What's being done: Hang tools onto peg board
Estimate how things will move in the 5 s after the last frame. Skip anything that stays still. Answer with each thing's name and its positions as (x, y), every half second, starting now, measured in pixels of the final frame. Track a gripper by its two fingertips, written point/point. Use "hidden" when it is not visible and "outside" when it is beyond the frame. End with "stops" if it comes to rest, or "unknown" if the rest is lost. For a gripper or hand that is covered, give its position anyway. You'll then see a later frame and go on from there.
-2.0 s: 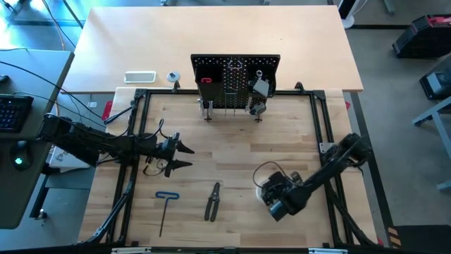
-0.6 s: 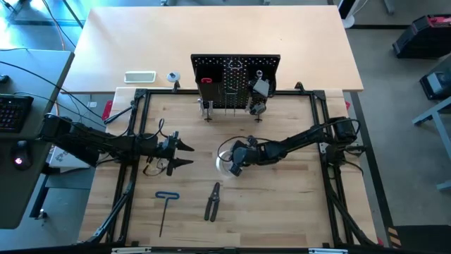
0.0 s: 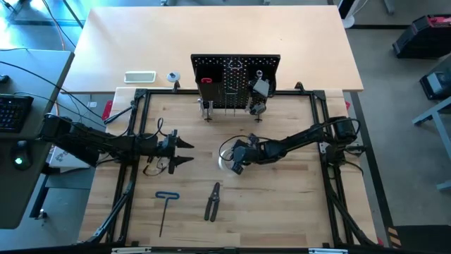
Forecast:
white tape roll: (230, 162) (227, 150) (227, 135) (229, 123) (228, 117) (228, 115) (228, 114) (229, 113) stops
robot's left gripper: (194, 148)/(194, 159) (194, 139)/(196, 149) (206, 139)/(208, 149) (219, 135)/(222, 143) (227, 130)/(230, 137) (226, 121)/(230, 127) (226, 118)/(230, 124) (225, 117)/(229, 122) (225, 115)/(229, 119) stops
robot's right gripper: (233, 153)/(235, 150) (229, 142)/(231, 140) (233, 125)/(235, 122) (236, 115)/(238, 113) (234, 110)/(236, 108) (234, 107)/(236, 105) stops

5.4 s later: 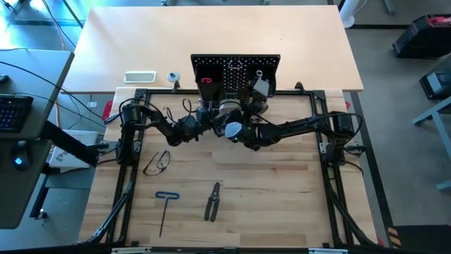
white tape roll: (230, 110) (230, 110) (230, 111) (229, 113) (228, 115) (228, 116) (228, 118) (228, 118) (230, 119) (230, 117) (231, 114)
robot's right gripper: (236, 107)/(241, 102) (236, 107)/(241, 102) (236, 109)/(240, 104) (234, 113)/(238, 108) (233, 116)/(239, 109) (232, 120)/(238, 111) (233, 119)/(239, 111) (235, 118)/(241, 110) (235, 121)/(240, 113) (238, 119)/(244, 110) (238, 116)/(244, 108)

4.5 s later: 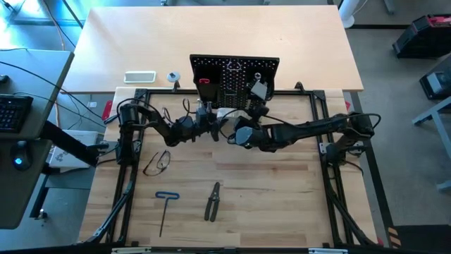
robot's left gripper: (224, 115)/(227, 119) (222, 110)/(226, 114) (223, 112)/(227, 117) (219, 111)/(225, 118) (217, 111)/(223, 118) (216, 114)/(222, 121) (213, 120)/(218, 126) (209, 131)/(213, 139) (204, 140)/(206, 148) (198, 154)/(197, 163) (196, 158)/(196, 168)
robot's right gripper: (238, 119)/(244, 110) (238, 116)/(244, 108) (238, 117)/(244, 108) (238, 117)/(244, 109) (237, 118)/(243, 109) (238, 120)/(244, 111) (238, 122)/(243, 113) (238, 133)/(243, 124) (241, 147)/(245, 137) (240, 165)/(242, 154) (236, 176)/(238, 165)

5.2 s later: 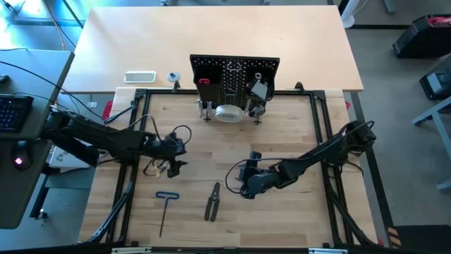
safety glasses: (158, 163) (158, 163) (159, 162) (168, 159) (183, 150) (190, 124) (198, 96) (209, 73) (218, 55) (219, 59) (220, 62)
robot's left gripper: (187, 153)/(188, 163) (161, 155)/(165, 164) (162, 159)/(166, 167) (174, 165)/(174, 166) (189, 158)/(189, 159) (200, 136)/(200, 136) (203, 91)/(203, 92) (225, 65)/(225, 66) (224, 62)/(224, 62) (222, 60)/(224, 64) (219, 58)/(223, 66)

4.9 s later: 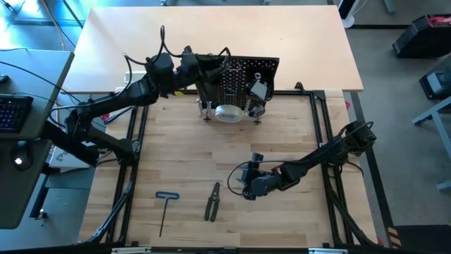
safety glasses: (221, 61) (220, 65) (222, 69) stops
robot's left gripper: (220, 58)/(224, 66) (213, 58)/(218, 67) (215, 64)/(219, 72) (210, 62)/(214, 71) (205, 62)/(209, 71) (202, 59)/(206, 68) (198, 56)/(201, 64) (200, 62)/(202, 71) (204, 69)/(204, 80) (206, 67)/(207, 78) (213, 68)/(214, 78)
robot's right gripper: (237, 179)/(239, 168) (237, 180)/(239, 170) (237, 168)/(241, 158) (237, 161)/(242, 152) (238, 155)/(244, 145) (245, 136)/(253, 126) (249, 89)/(259, 77) (236, 78)/(242, 66) (234, 87)/(238, 74) (234, 84)/(239, 72) (231, 80)/(237, 69)

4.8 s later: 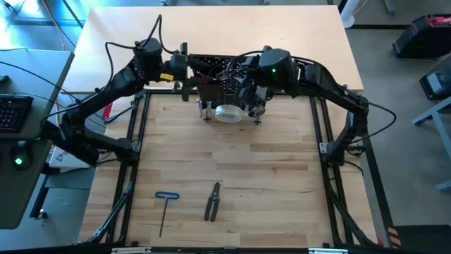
safety glasses: (222, 71) (222, 71) (223, 71) (224, 70) (226, 67) (228, 63) (225, 61) (218, 66) stops
robot's left gripper: (211, 66)/(211, 77) (214, 69)/(215, 79) (215, 69)/(215, 79) (214, 67)/(215, 77) (214, 66)/(215, 76) (210, 64)/(211, 74) (203, 64)/(205, 74) stops
robot's right gripper: (235, 78)/(241, 67) (228, 83)/(233, 72) (222, 82)/(227, 70) (221, 78)/(223, 71) (222, 75)/(222, 73) (222, 69)/(222, 68) (220, 67)/(220, 66) (213, 74)/(213, 73) (216, 72)/(216, 72) (215, 73)/(216, 73) (216, 77)/(220, 71)

